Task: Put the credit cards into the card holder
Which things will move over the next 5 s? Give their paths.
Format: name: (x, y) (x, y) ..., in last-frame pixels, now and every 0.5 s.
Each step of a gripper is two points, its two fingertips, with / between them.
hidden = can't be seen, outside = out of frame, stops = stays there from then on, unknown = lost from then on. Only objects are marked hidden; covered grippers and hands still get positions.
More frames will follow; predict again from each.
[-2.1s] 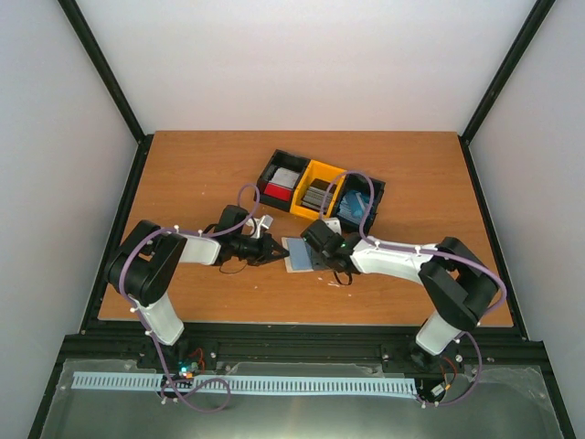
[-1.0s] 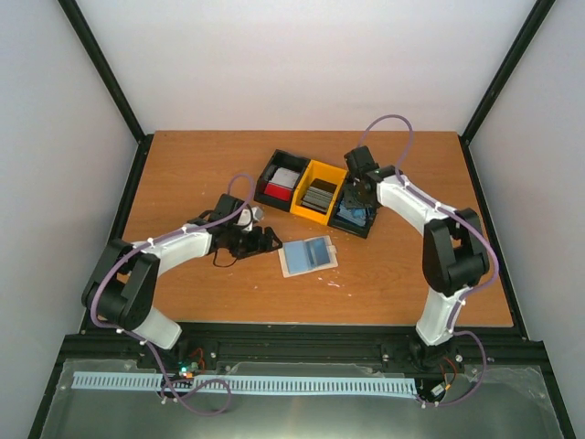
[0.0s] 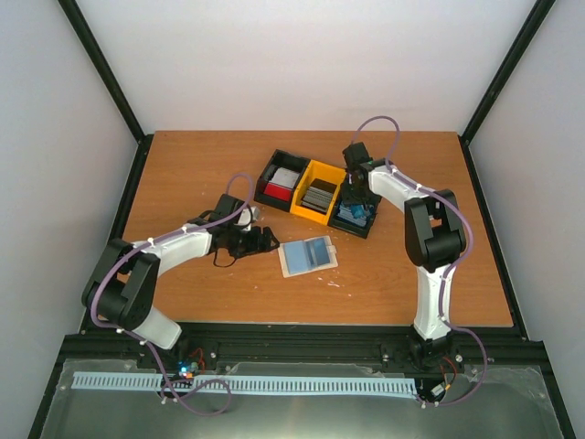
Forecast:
robot's left gripper: (258, 250)/(279, 245) (258, 251)/(279, 246) (258, 252)/(279, 247) (258, 252)/(279, 247) (258, 246)/(279, 242) (258, 245)/(279, 241) (257, 244)/(278, 240) (258, 241)/(279, 237) (259, 233)/(281, 230) stops
robot's right gripper: (348, 202)/(363, 199) (345, 200)/(363, 198) (348, 196)/(368, 193) (345, 196)/(366, 192) (346, 199)/(364, 194) (342, 203)/(359, 199) (341, 202)/(358, 199) (345, 191)/(363, 187) (345, 187)/(364, 189) (344, 190)/(362, 193) (340, 194)/(358, 198)

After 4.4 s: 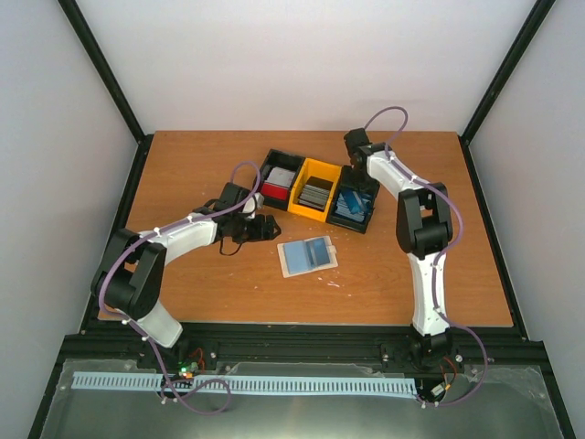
black and yellow three-bin organizer: (314, 190) (314, 190) (314, 190) (314, 190) (314, 190) (315, 197) (312, 202) stops
blue credit card: (352, 202) (351, 205) (349, 207) (350, 206) (350, 205) (347, 216) (345, 223) stops
robot's left gripper: (259, 234)/(281, 231) (259, 234)/(280, 231) (259, 234)/(280, 232) (261, 228)/(283, 225) (273, 218)/(293, 217) (296, 214)/(313, 213) (335, 223)/(339, 223) (337, 229)/(337, 229) (336, 233)/(336, 233) stops
robot's right gripper: (344, 188)/(363, 191) (341, 193)/(359, 197) (337, 199)/(354, 203) (350, 172)/(368, 174) (364, 170)/(381, 170) (358, 191)/(375, 192) (366, 193)/(381, 195) (346, 211)/(358, 212) (342, 214)/(356, 213) (336, 213)/(350, 213) (335, 214)/(344, 215)

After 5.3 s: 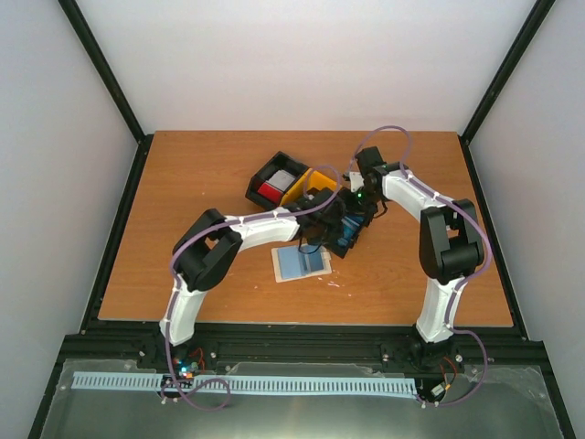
robot's left gripper: (337, 234)/(337, 234) (304, 224)/(309, 223) (259, 233)/(269, 228) (250, 240)/(260, 234) stops
robot's right gripper: (337, 214)/(348, 214) (338, 218)/(358, 212) (330, 229)/(348, 216) (331, 229)/(346, 216) (331, 228)/(342, 218) (329, 235)/(345, 221) (327, 233)/(339, 222) (324, 235)/(337, 225) (324, 232)/(338, 225) stops

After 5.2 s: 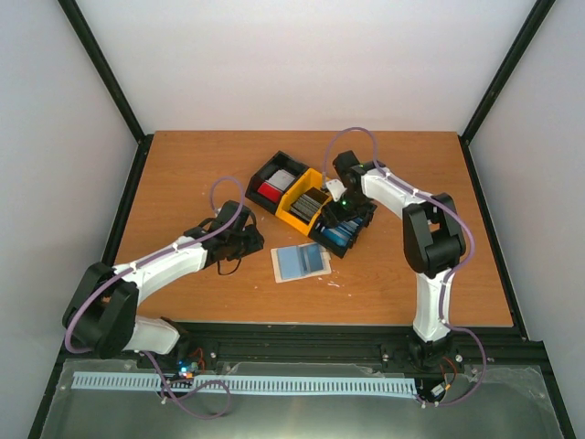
card holder with blue sleeves: (301, 262) (301, 262) (300, 263) (296, 266) (294, 268) (293, 269) stops
blue credit card: (343, 230) (343, 230) (342, 230) (338, 232) (336, 233) (335, 234) (335, 234) (334, 235) (332, 236) (331, 231) (335, 221)
robot's left gripper: (251, 243)/(262, 238) (252, 242)/(262, 237) (251, 242)/(262, 237) (251, 243)/(262, 238) (251, 243)/(262, 238) (251, 243)/(262, 238) (251, 243)/(262, 238) (251, 243)/(262, 238) (251, 244)/(262, 239) (255, 237)/(270, 232) (271, 227)/(289, 223)
robot's right gripper: (326, 227)/(343, 219) (326, 227)/(340, 219) (327, 233)/(335, 230) (327, 234)/(330, 233) (324, 238)/(328, 236) (324, 240)/(328, 238) (324, 239)/(327, 237) (323, 241)/(328, 239) (324, 240)/(324, 240) (329, 228)/(329, 228) (337, 215)/(338, 215)

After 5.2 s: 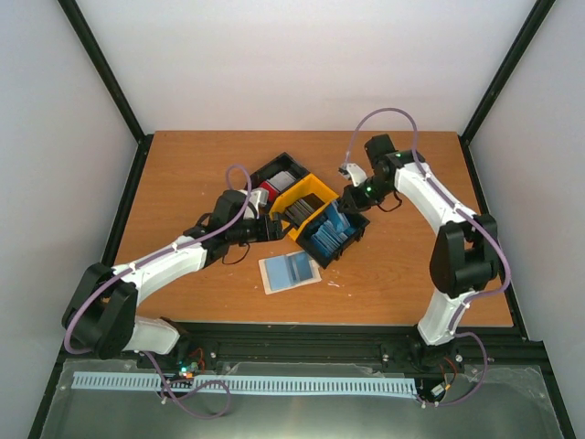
blue credit card: (336, 217) (333, 218) (318, 206) (313, 206) (303, 218) (290, 243) (285, 259) (285, 270) (291, 268) (287, 269) (280, 273)
robot's left gripper: (274, 225)/(293, 222) (287, 212)/(307, 211) (301, 208)/(313, 205) (307, 210)/(310, 207) (305, 214)/(305, 214) (285, 250)/(285, 250) (284, 266)/(284, 266) (281, 272)/(281, 272) (292, 270)/(292, 270) (287, 272)/(287, 272) (278, 285)/(278, 285)
robot's right gripper: (339, 211)/(340, 211) (339, 215)/(339, 215) (327, 200)/(327, 201) (324, 199)/(324, 200) (320, 208)/(327, 213) (325, 267)/(342, 265) (330, 277)/(346, 273) (327, 259)/(343, 255) (323, 267)/(336, 263) (318, 267)/(331, 263) (313, 270)/(325, 266)

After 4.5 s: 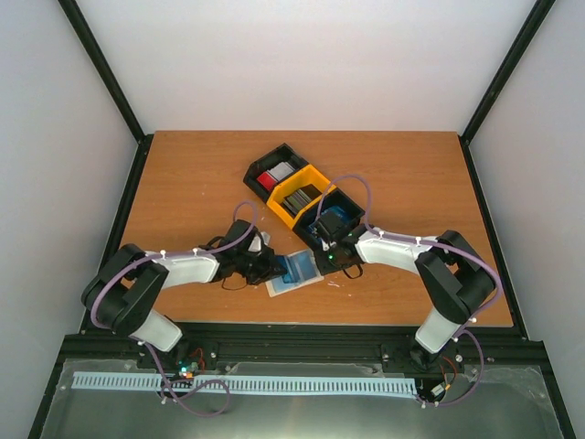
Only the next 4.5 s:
card holder with blue sleeves: (293, 273) (290, 276) (287, 279) stops
blue credit card: (286, 269) (280, 274) (273, 278) (268, 283) (271, 282) (275, 278) (268, 272) (274, 276) (278, 280) (280, 282)
robot's left gripper: (286, 272)/(286, 272) (278, 285)/(278, 285) (272, 283)/(272, 283) (269, 285)/(269, 285) (271, 285)/(271, 285) (276, 280)/(276, 280) (268, 277)/(268, 277) (277, 279)/(277, 279) (280, 282)/(280, 282) (282, 284)/(282, 284)
robot's right gripper: (318, 267)/(331, 263) (313, 270)/(325, 266) (305, 279)/(324, 273) (297, 283)/(312, 275) (305, 279)/(312, 276) stops

